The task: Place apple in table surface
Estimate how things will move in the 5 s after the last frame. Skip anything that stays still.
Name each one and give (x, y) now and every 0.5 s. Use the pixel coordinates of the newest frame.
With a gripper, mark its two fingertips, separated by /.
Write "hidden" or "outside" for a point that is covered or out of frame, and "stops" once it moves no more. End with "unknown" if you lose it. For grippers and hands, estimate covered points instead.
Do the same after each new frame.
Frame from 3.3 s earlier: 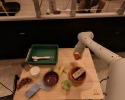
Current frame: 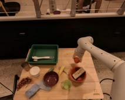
robot's right gripper: (76, 60)/(75, 60) (76, 60)/(75, 60) (75, 61)/(74, 60) (75, 61)/(74, 61) (75, 62)/(74, 61) (77, 63)/(72, 60) (80, 64)/(70, 58) (80, 64)/(70, 58) (81, 64)/(70, 58) (81, 63)/(71, 57) (81, 63)/(71, 57)

